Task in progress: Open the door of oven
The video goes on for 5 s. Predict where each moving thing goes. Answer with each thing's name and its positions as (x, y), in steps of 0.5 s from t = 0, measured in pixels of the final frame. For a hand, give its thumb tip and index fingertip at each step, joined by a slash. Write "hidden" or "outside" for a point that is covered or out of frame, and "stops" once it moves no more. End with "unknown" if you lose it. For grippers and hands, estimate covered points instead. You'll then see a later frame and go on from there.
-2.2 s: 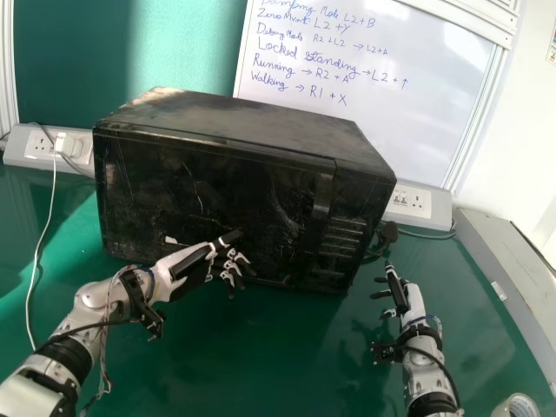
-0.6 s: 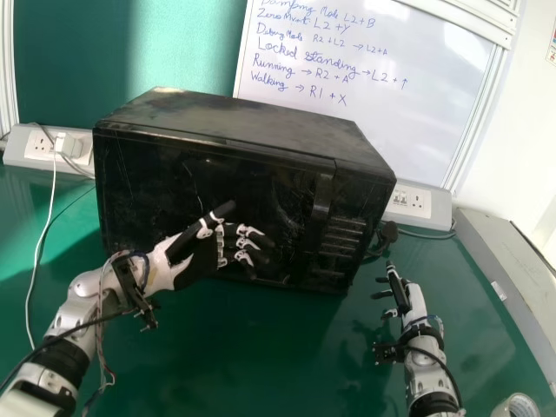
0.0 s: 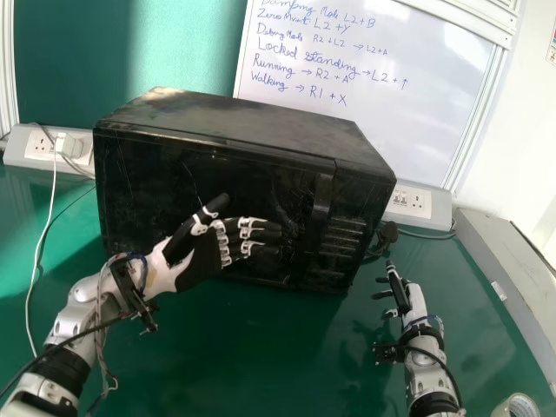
left robot hand: (227, 195)/(281, 228) (226, 195)/(283, 218) (229, 192)/(281, 210) (240, 195)/(282, 212) (248, 186)/(281, 208) (257, 182)/(288, 209) (265, 184)/(294, 212) (272, 185)/(300, 214) (280, 183)/(307, 213) (285, 182)/(311, 214) (290, 184)/(315, 216)

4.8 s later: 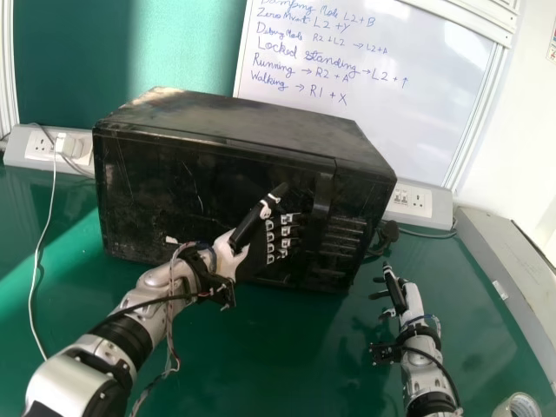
black microwave oven door: (208, 208) (209, 208) (210, 209) (211, 211) (213, 213) (214, 216) (214, 219) (215, 220) (217, 223) (223, 225) (223, 225)
left robot hand: (287, 184)/(313, 216) (296, 183)/(318, 216) (300, 183)/(321, 218) (303, 187)/(324, 222) (307, 191)/(327, 228) (317, 202)/(338, 243) (324, 211)/(351, 259) (325, 217)/(351, 269) (331, 226)/(347, 284) (340, 236)/(338, 300) (341, 237)/(332, 303)

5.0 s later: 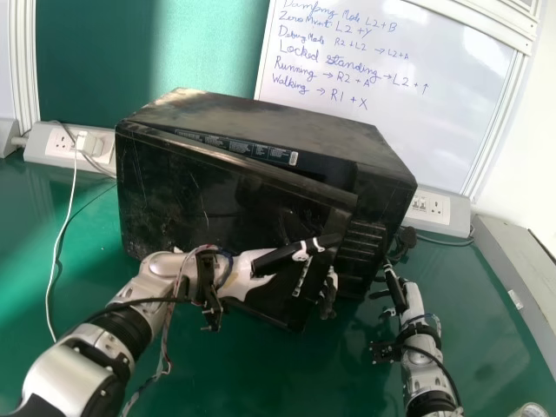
black microwave oven door: (223, 225) (222, 222) (219, 224) (217, 225) (215, 227) (210, 228) (205, 229) (200, 230) (193, 232) (188, 232) (181, 231)
left robot hand: (341, 237)/(332, 303) (342, 230)/(333, 297) (337, 232)/(325, 302) (332, 234)/(317, 307) (328, 235)/(309, 312) (318, 243)/(296, 318) (309, 246)/(286, 324) (299, 248)/(278, 327) (284, 255)/(265, 332) (273, 255)/(255, 332) (261, 257)/(247, 331)

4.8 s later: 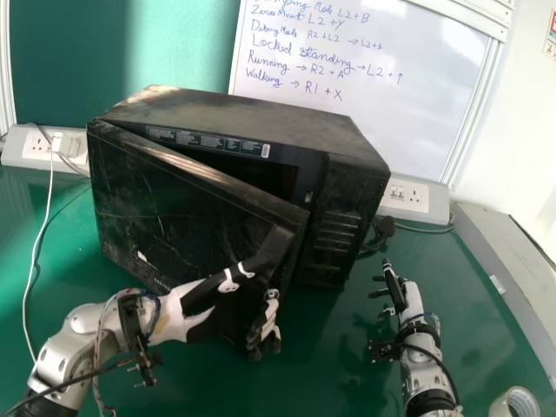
black microwave oven door: (184, 231) (176, 230) (176, 236) (175, 241) (169, 244) (158, 241) (148, 239) (140, 240) (136, 241) (133, 241) (130, 242)
left robot hand: (268, 257)/(253, 331) (252, 256)/(239, 332) (231, 272)/(220, 343) (211, 287)/(201, 354) (193, 292)/(186, 359) (177, 287)/(169, 355) (164, 281)/(151, 352) (151, 277)/(137, 351) (144, 276)/(130, 350) (139, 278)/(126, 350) (133, 279)/(121, 350)

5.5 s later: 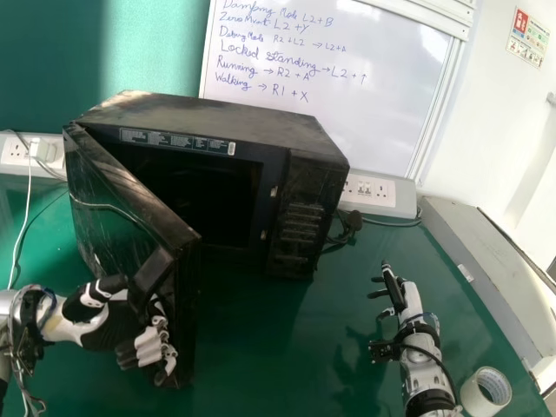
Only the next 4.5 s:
black microwave oven door: (126, 242) (116, 242) (104, 242) (86, 242) (77, 242) (61, 244) (35, 250) (16, 259) (35, 259) (52, 248)
left robot hand: (127, 280)/(116, 350) (112, 280)/(102, 348) (98, 278)/(89, 343) (82, 274)/(75, 338) (75, 272)/(68, 335) (52, 276)/(48, 340) (17, 288)/(14, 346) (0, 295)/(0, 352) outside outside

